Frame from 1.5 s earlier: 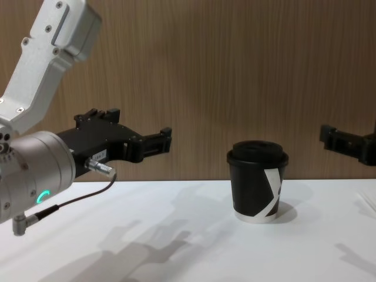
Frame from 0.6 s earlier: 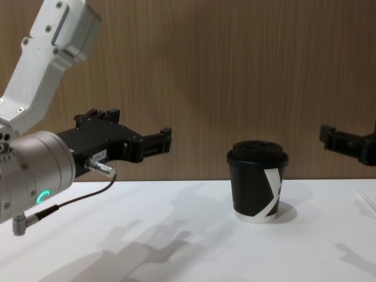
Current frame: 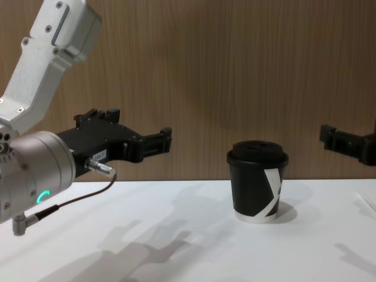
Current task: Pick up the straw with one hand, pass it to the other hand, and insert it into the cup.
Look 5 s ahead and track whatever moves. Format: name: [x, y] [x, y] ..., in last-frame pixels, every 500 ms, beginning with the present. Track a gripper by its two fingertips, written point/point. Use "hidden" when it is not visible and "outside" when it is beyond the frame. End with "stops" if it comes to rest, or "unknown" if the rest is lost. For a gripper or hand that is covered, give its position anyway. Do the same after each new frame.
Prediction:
right gripper: [324, 133]/[375, 125] outside outside outside outside outside outside outside [373, 233]/[375, 223] [373, 239]/[375, 228] [374, 241]/[375, 231]

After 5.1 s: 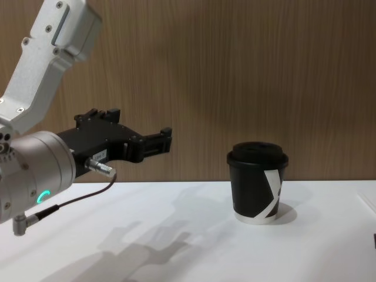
white straw: [369, 203] [369, 203] [369, 203] [369, 203] [369, 203] [369, 203] [369, 203] [369, 203] [365, 208] [360, 214] [363, 199]

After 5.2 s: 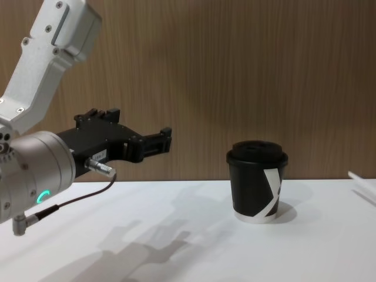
white straw: [366, 186] [364, 124] [355, 81] [334, 57] [306, 32] [303, 21] [303, 19] [303, 17] stops
left gripper: [167, 138]/[115, 118] [167, 138]/[115, 118] [167, 138]/[115, 118] [167, 138]/[115, 118] [167, 138]/[115, 118] [167, 138]/[115, 118] [174, 110]/[123, 95] [182, 81]/[132, 73] [191, 50]/[143, 52] [208, 11]/[165, 32] [224, 1]/[182, 20]
right gripper: outside outside outside outside outside [368, 52]/[371, 52] [367, 50]/[370, 49] [365, 47]/[368, 47] stops

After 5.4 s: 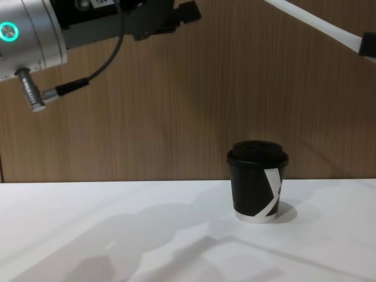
white straw: [303, 16] [303, 16] [303, 16] [303, 16] [303, 16] [298, 19] [285, 32] [276, 43] [262, 61] [252, 77] [266, 74]
left gripper: [237, 0]/[194, 12] [253, 0]/[209, 6] [262, 0]/[218, 5] [263, 0]/[225, 1] [252, 0]/[231, 0] [240, 0]/[236, 0] [239, 0]/[235, 0] [241, 0]/[236, 0] [243, 19]/[238, 18] [247, 39]/[243, 37] [265, 39]/[260, 37]
right gripper: [364, 45]/[367, 45] [364, 45]/[367, 45] [364, 45]/[367, 45] [364, 45]/[367, 45] [364, 45]/[367, 45] [362, 45]/[366, 44] [355, 46]/[364, 43] stops

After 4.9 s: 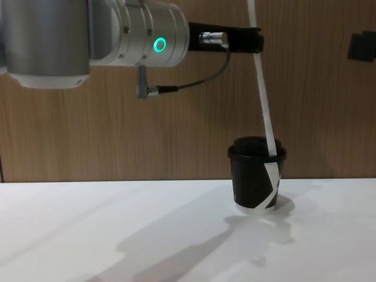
white straw: [261, 77] [289, 65] [285, 54] [281, 46] [279, 51] [273, 58] [268, 64] [266, 67] [265, 72] [264, 79] [267, 86]
left gripper: [260, 43]/[255, 41] [287, 22]/[282, 21] [284, 10]/[279, 10] [282, 2]/[277, 2] [281, 8]/[276, 8] [277, 15]/[272, 15] [273, 24]/[267, 24] [270, 31]/[265, 30] [269, 35]/[264, 34] [268, 42]/[263, 42] [273, 51]/[268, 49]

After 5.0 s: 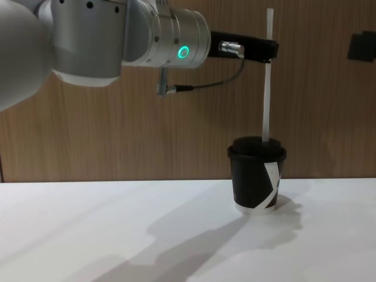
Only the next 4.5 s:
white straw: [267, 86] [267, 113] [267, 139] stops
left gripper: [273, 51]/[268, 49] [284, 55]/[255, 50] [294, 59]/[242, 51] [270, 61]/[220, 52] [251, 49]/[199, 41] [244, 31]/[189, 24] [241, 23]/[184, 17] [240, 21]/[183, 16] stops
right gripper: [352, 47]/[366, 42] [351, 39]/[365, 36] [350, 31]/[365, 31] outside outside [298, 1]/[334, 3] [281, 6]/[322, 15] [277, 9]/[319, 19] [276, 11]/[318, 20] [275, 12]/[317, 20]

